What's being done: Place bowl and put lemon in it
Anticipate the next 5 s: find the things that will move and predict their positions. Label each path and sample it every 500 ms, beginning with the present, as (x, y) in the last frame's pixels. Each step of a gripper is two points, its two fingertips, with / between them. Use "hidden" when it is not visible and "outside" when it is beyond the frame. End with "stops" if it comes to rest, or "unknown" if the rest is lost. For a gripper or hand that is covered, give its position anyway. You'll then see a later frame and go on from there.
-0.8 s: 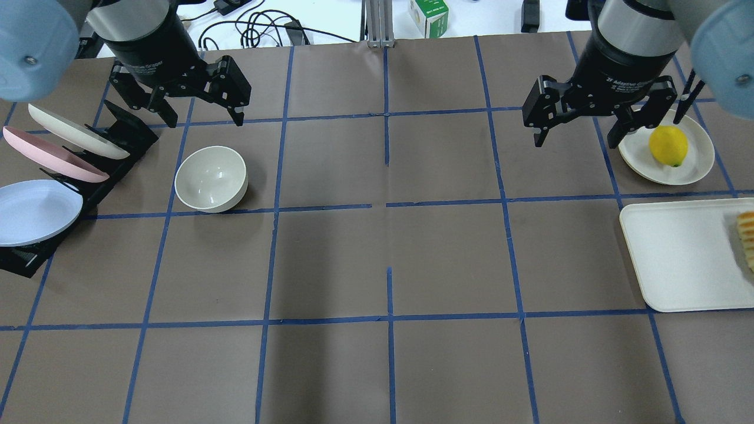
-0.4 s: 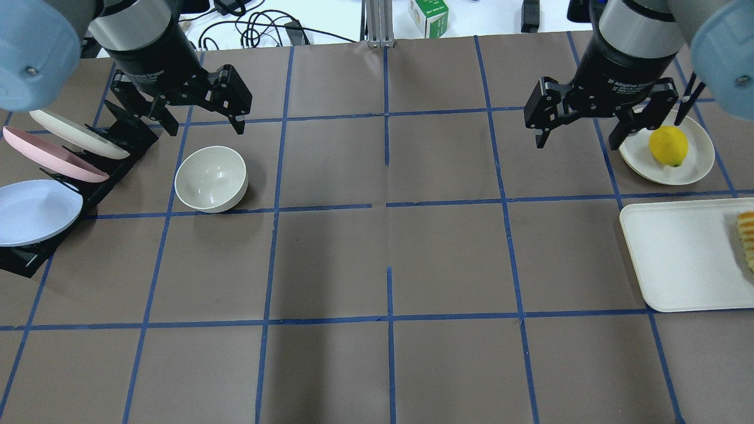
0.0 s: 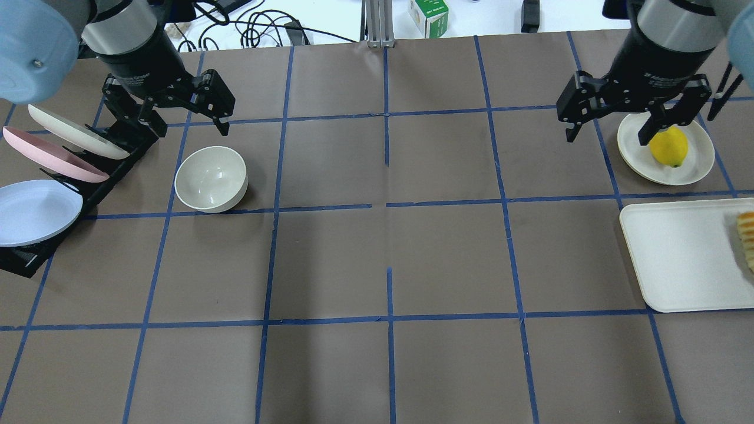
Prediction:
white bowl: (211, 179) (211, 179) (211, 179) (211, 179) (212, 179) (219, 174) (260, 168) (338, 171) (370, 181) (379, 186) (378, 186)
yellow lemon: (668, 146) (668, 146) (668, 146) (668, 146) (668, 146) (669, 147) (671, 146) (680, 141) (668, 128) (625, 121) (540, 127)
robot's left gripper: (168, 133)/(225, 131) (149, 141)/(194, 140) (164, 164)/(203, 165) (174, 180)/(211, 180) (180, 187)/(208, 184) (196, 185)/(196, 185) (223, 174)/(223, 174) (312, 178)/(312, 178) (344, 192)/(344, 192) (349, 195)/(349, 195) (302, 165)/(334, 162)
robot's right gripper: (570, 138)/(637, 141) (634, 119)/(694, 118) (660, 124)/(710, 120) (671, 130)/(717, 124) (662, 138)/(705, 132) (655, 148)/(695, 139) (651, 152)/(688, 145) (665, 145)/(693, 139) (659, 131)/(689, 126) (605, 122)/(638, 119) (520, 127)/(554, 126)

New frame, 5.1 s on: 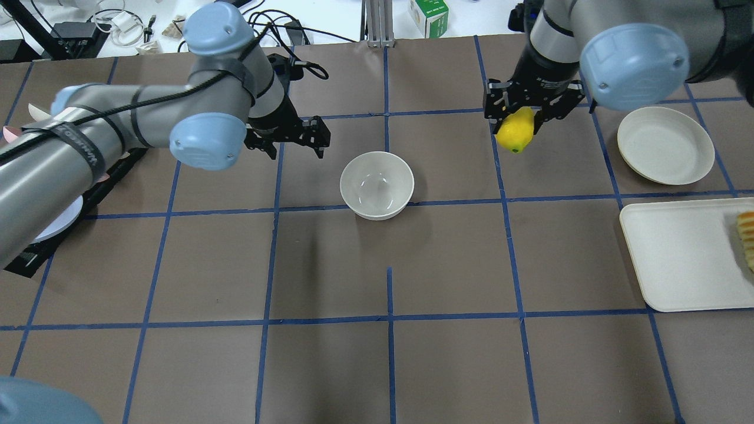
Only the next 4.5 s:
yellow lemon: (515, 130) (469, 149) (424, 169) (378, 189) (376, 194) stops
robot's left gripper: (279, 157)/(320, 155) (208, 142)/(260, 145) (186, 132)/(243, 134) stops
robot's right gripper: (497, 131)/(531, 132) (442, 143)/(475, 145) (385, 167)/(416, 169) (363, 191)/(391, 191) (362, 198)/(389, 198) (363, 199)/(395, 198) (369, 180)/(413, 180) (452, 147)/(504, 150) (530, 144)/(593, 145) (539, 147)/(605, 148)

